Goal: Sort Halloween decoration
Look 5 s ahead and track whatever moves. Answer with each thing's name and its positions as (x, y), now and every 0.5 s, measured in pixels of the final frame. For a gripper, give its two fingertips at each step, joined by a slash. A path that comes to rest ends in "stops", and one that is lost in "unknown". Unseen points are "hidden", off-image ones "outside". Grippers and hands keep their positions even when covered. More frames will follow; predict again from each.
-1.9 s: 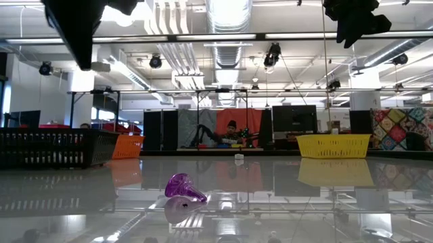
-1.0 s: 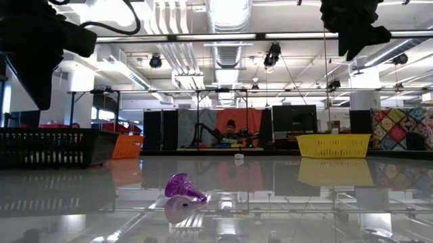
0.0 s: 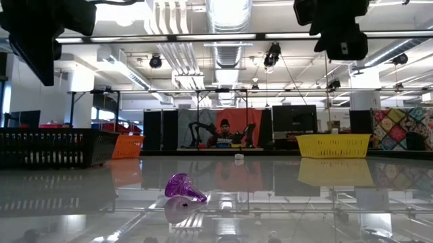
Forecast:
translucent purple cone-shaped toy: (184, 188) (184, 188) (184, 188) (184, 188) (184, 188) (184, 188) (187, 186) (191, 183) (193, 175) (189, 145) (185, 115)
robot's left gripper: (49, 84)/(48, 80) (45, 84)/(45, 79) (44, 83)/(44, 79) (44, 83)/(44, 79) (45, 83)/(44, 78) (45, 83)/(44, 78) (46, 83)/(45, 78) (46, 83)/(45, 78) (48, 80)/(48, 75) (54, 65)/(53, 59) (80, 47)/(81, 41)
robot's right gripper: (315, 36)/(318, 49) (294, 47)/(297, 63) (251, 48)/(258, 71) (232, 122)/(243, 137) (197, 153)/(210, 166) (194, 194)/(207, 200) outside outside (206, 189)/(206, 189) (179, 135)/(179, 135) (163, 107)/(163, 107)

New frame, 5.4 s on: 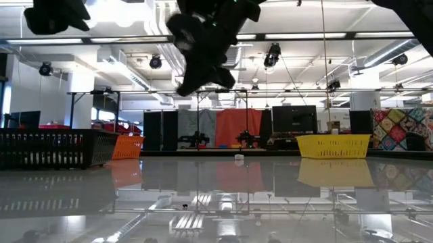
translucent purple cone-shaped toy: (181, 91) (237, 107) (281, 113) (319, 122) hidden hidden hidden hidden hidden hidden hidden
robot's left gripper: (87, 30)/(88, 22) (92, 12)/(92, 3) (88, 16)/(88, 8) (88, 17)/(88, 9) (88, 17)/(89, 9) (88, 17)/(89, 9) (84, 16)/(84, 8) (76, 16)/(75, 8) (74, 15)/(71, 6) stops
robot's right gripper: (179, 94)/(179, 94) (239, 112)/(239, 112) (283, 116)/(283, 116) (326, 126)/(326, 126) (328, 130)/(329, 130) (327, 130)/(327, 130) (316, 121)/(317, 121) (309, 114)/(310, 114) stops

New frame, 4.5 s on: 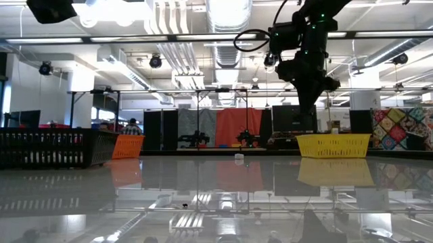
robot's left gripper: (73, 14)/(71, 5) (73, 14)/(70, 5) (73, 14)/(71, 5) (73, 14)/(71, 5) (73, 15)/(70, 6) (73, 15)/(70, 6) (72, 17)/(69, 8) (73, 17)/(70, 9) (75, 21)/(72, 13) (76, 26)/(74, 19) (72, 23)/(68, 15)
robot's right gripper: (305, 114)/(306, 114) (306, 114)/(307, 114) (304, 114)/(305, 114) (295, 112)/(296, 113) (297, 113)/(298, 114) (298, 114)/(300, 115) (301, 118)/(307, 120) (295, 116)/(301, 118) (281, 112)/(287, 115) (314, 105)/(318, 108) (355, 95)/(359, 99)

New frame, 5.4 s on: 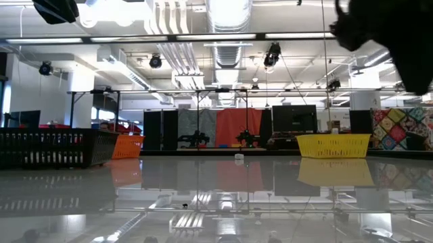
small black Halloween decoration: hidden hidden hidden hidden hidden hidden (224, 97) (190, 103) (172, 108) (155, 110) (137, 111)
robot's left gripper: (72, 21)/(67, 13) (72, 20)/(67, 12) (71, 20)/(67, 12) (71, 20)/(67, 12) (79, 23)/(75, 16) (96, 27)/(95, 22) (97, 27)/(98, 24) (102, 24)/(103, 20) stops
robot's right gripper: (413, 88)/(420, 92) outside outside outside outside (306, 106)/(306, 107) (220, 95)/(221, 95) (188, 101)/(188, 101) (176, 106)/(176, 106) (148, 103)/(148, 103) (135, 109)/(135, 110)

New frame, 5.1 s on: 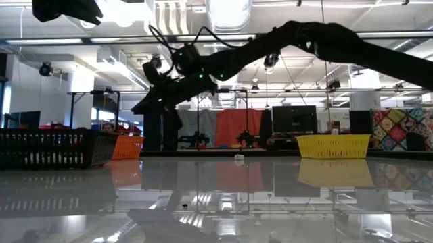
small black Halloween decoration: (134, 111) (135, 124) (134, 121) (135, 120) (128, 122) (147, 162) stops
robot's left gripper: (100, 22)/(103, 17) (100, 22)/(103, 17) (101, 22)/(104, 17) (101, 22)/(104, 17) (101, 21)/(104, 16) (101, 21)/(104, 16) (93, 37)/(96, 33) (98, 51)/(102, 48) (119, 73)/(122, 71) (137, 102)/(140, 100) (143, 130)/(147, 129)
robot's right gripper: (133, 111)/(133, 111) (134, 124)/(134, 124) (132, 120)/(132, 122) (130, 116)/(132, 120) (121, 115)/(123, 120) (131, 128)/(134, 133) (169, 119)/(172, 123) (198, 65)/(200, 68) (215, 44)/(218, 47) (224, 49)/(226, 52) (225, 50)/(228, 53)

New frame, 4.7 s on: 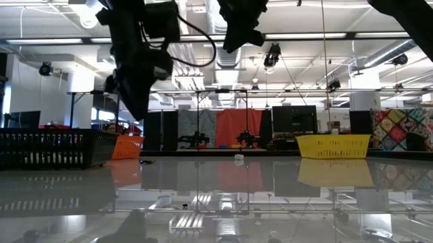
small black Halloween decoration: (147, 162) (147, 162) (147, 162) (150, 162) (151, 161) (165, 160) (169, 160) (169, 160) (170, 161) (174, 160) (177, 160)
robot's left gripper: (139, 117)/(142, 116) (144, 138)/(148, 137) (140, 155)/(143, 154) (142, 170)/(144, 170) (142, 171)/(142, 171) (155, 142)/(155, 142) (144, 128)/(144, 128) (169, 133)/(172, 129) (166, 154)/(170, 153) (162, 170)/(165, 170) (164, 154)/(164, 154)
robot's right gripper: (225, 50)/(227, 53) (225, 50)/(228, 53) (225, 50)/(228, 53) (225, 50)/(228, 53) (225, 50)/(228, 53) (226, 50)/(228, 53) (231, 52)/(234, 55) (237, 54)/(239, 57) (241, 55)/(243, 58) stops

